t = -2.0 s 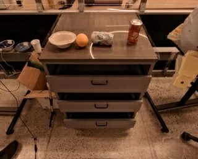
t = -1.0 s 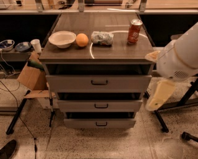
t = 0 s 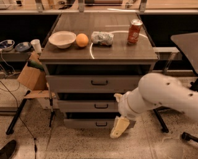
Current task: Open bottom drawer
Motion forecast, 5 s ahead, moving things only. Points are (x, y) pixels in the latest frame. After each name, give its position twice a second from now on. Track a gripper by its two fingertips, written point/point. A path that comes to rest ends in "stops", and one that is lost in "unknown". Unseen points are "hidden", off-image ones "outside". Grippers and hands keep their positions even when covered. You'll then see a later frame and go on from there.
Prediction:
robot gripper with yellow fingers: (114, 95)/(113, 137) (108, 103)/(104, 140) (106, 104)/(103, 140) (102, 109)/(100, 140) (98, 115)/(96, 143) (95, 119)/(93, 145) (95, 120)/(91, 146) (97, 119)/(94, 145) (98, 120)/(96, 144) (99, 120)/(97, 144) (100, 121)/(98, 143)

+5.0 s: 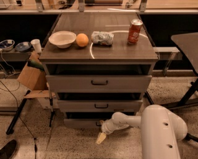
grey drawer with black handle: (100, 120) (100, 120) (100, 121) (100, 121) (100, 122) (100, 122) (100, 123) (100, 123) (100, 125) (100, 127) (100, 127)
robot gripper with yellow fingers: (100, 121)/(98, 143) (100, 122)/(98, 143) (100, 123)/(98, 145) (101, 124)/(99, 146) (101, 126)/(101, 148) (101, 126)/(101, 148) (101, 127)/(101, 149) (101, 128)/(101, 150) (101, 131)/(103, 153) (100, 134)/(106, 157) (100, 135)/(107, 158)

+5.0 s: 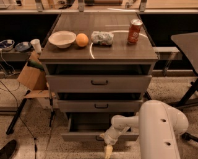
robot gripper with yellow fingers: (100, 135)/(107, 158) (101, 133)/(110, 158) (102, 130)/(110, 156) (102, 128)/(108, 152) (103, 126)/(107, 151) (103, 127)/(106, 150) (104, 128)/(106, 151) (105, 130)/(109, 153) (106, 132)/(111, 155) (105, 135)/(111, 157) (105, 137)/(112, 158)

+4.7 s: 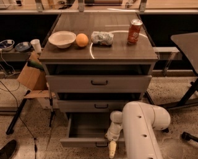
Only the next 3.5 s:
grey drawer with black handle: (100, 130) (100, 132) (100, 132) (100, 133) (100, 135) stops
robot gripper with yellow fingers: (105, 136)/(111, 158) (105, 138)/(112, 158) (105, 139)/(113, 158) (106, 141)/(114, 158) (108, 143)/(115, 158) (109, 145)/(117, 158) (111, 141)/(116, 158) (112, 137)/(114, 158)

